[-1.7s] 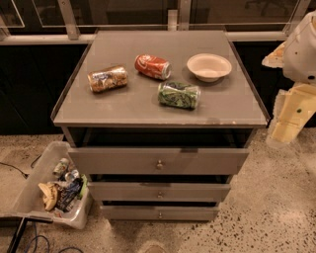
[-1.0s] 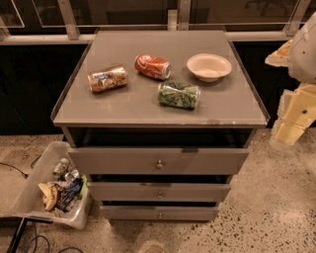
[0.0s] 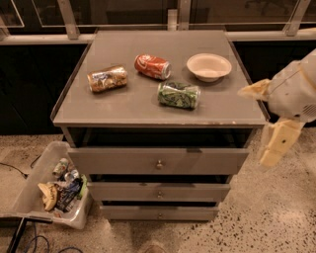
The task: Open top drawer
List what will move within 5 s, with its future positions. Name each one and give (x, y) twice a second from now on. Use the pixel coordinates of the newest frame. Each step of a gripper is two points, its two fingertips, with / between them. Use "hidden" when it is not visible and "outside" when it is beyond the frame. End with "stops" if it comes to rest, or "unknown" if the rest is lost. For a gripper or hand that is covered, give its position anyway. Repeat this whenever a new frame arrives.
robot gripper: (238, 93)/(264, 168) (223, 99)/(243, 168) (220, 112)/(242, 180) (223, 127)/(249, 195) (226, 139)/(251, 208) (222, 142)/(246, 211) (220, 142)/(240, 212) (219, 139)/(231, 208) (216, 130)/(214, 196) (214, 131)/(213, 196) (209, 131)/(208, 195)

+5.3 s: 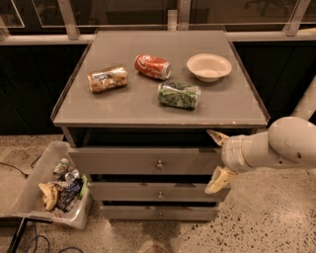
robot gripper: (207, 130)/(206, 192) (209, 133)/(208, 192) (209, 136)/(209, 195) (205, 140)/(204, 201) (203, 142)/(202, 204) (203, 142)/(198, 192) (202, 142)/(196, 177) (202, 143)/(197, 171) (202, 144)/(197, 171) (201, 145)/(197, 171) (198, 149)/(197, 170)

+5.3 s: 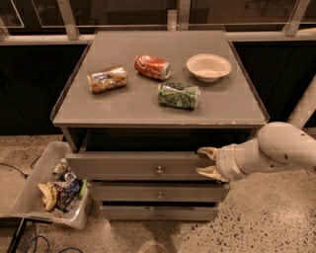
robot gripper: (197, 151)/(197, 170) (197, 153)/(197, 170) (197, 155)/(197, 169) (196, 159)/(197, 171) (196, 161)/(197, 171) (196, 161)/(197, 171) (197, 154)/(200, 187) (200, 145)/(204, 204) (197, 145)/(201, 208) (199, 148)/(203, 211) (200, 149)/(203, 213)

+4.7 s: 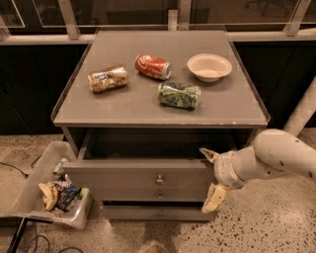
gray top drawer: (158, 156) (159, 157) (159, 159) (159, 161) (159, 163) (158, 164) (158, 165) (158, 165) (158, 165) (158, 166) (158, 169)
robot gripper: (200, 149)/(203, 211) (200, 150)/(202, 210) (199, 158)/(199, 196) (199, 166)/(197, 187) (199, 169)/(197, 189) (199, 172)/(199, 192) (199, 173)/(199, 193) (199, 173)/(199, 193) (200, 169)/(200, 198) (201, 173)/(201, 196) (203, 179)/(202, 201)

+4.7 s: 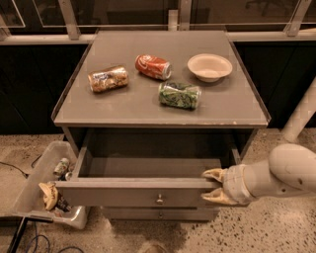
gray top drawer: (158, 167) (158, 170) (157, 174) (157, 175) (157, 175) (157, 175) (157, 178) (157, 180) stops
robot gripper: (202, 174)/(201, 196) (203, 182)/(202, 204) (204, 189)/(203, 212) (204, 192)/(204, 214) (204, 191)/(203, 214) (205, 192)/(204, 214) (207, 196)/(206, 219) (208, 199)/(207, 223) (209, 201)/(207, 225) (209, 203)/(208, 227) (210, 204)/(208, 228)

